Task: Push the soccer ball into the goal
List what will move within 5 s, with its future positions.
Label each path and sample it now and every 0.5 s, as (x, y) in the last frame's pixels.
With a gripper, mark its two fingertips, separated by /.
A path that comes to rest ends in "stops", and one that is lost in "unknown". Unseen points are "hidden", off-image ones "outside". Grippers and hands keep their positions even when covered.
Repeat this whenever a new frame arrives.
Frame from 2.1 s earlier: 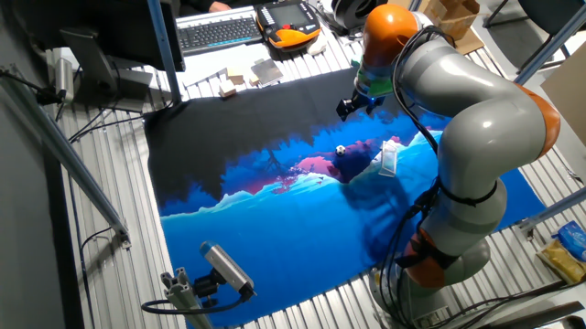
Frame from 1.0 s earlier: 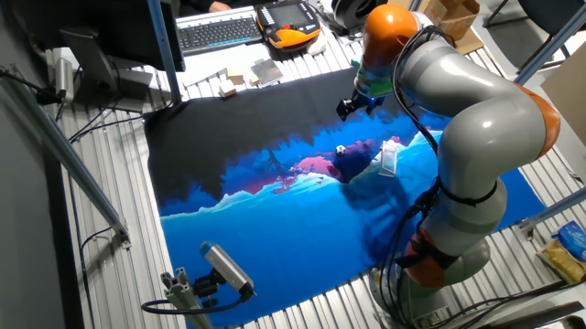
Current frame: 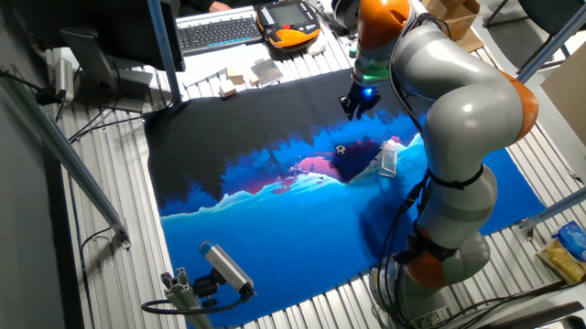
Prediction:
black robot gripper: (350, 120)/(359, 119) (350, 122)/(353, 122) (349, 129)/(353, 129) (346, 139)/(349, 139) (344, 145)/(347, 145) (343, 146)/(345, 146) (342, 146)/(344, 146) (342, 146)/(344, 146) (342, 146)/(344, 146) (340, 145)/(343, 145) (335, 142)/(338, 142)

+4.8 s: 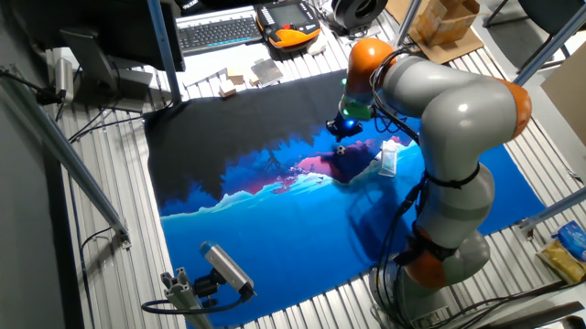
small soccer ball: (341, 150) (341, 150) (341, 150) (341, 150) (343, 150) (350, 150) (350, 149) (351, 148) (352, 149) (355, 152) (358, 154)
black robot gripper: (337, 142)/(340, 142) (333, 143)/(336, 143) (333, 147)/(336, 147) (333, 149)/(336, 149) (336, 149)/(338, 149) (342, 151)/(344, 151) (342, 148)/(345, 148) (343, 144)/(346, 144) (346, 147)/(348, 147) (348, 149)/(350, 149) (351, 152)/(353, 152)

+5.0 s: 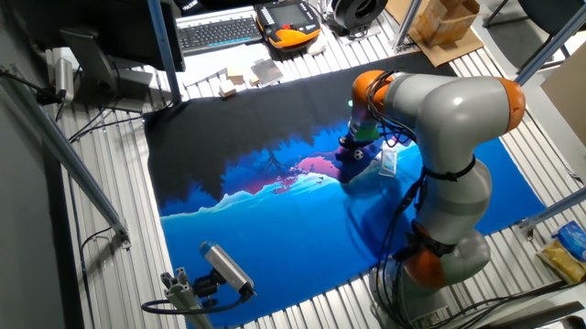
small soccer ball: (358, 154) (359, 154) (361, 156) (362, 157) (363, 158) (363, 158) (363, 158) (363, 158) (363, 158) (378, 159) (389, 159)
black robot gripper: (351, 152)/(353, 152) (351, 153)/(353, 153) (350, 152)/(353, 152) (349, 151)/(352, 151) (348, 151)/(351, 151) (348, 151)/(351, 151) (349, 151)/(351, 151) (351, 155)/(354, 155) (353, 157)/(356, 157) (359, 158)/(361, 158) (362, 157)/(364, 157)

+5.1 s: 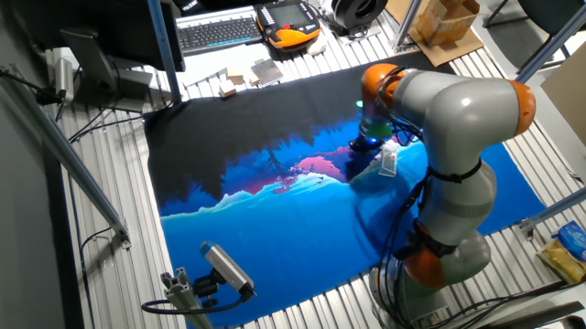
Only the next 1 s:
black robot gripper: (361, 156)/(363, 156) (355, 152)/(358, 152) (353, 147)/(356, 147)

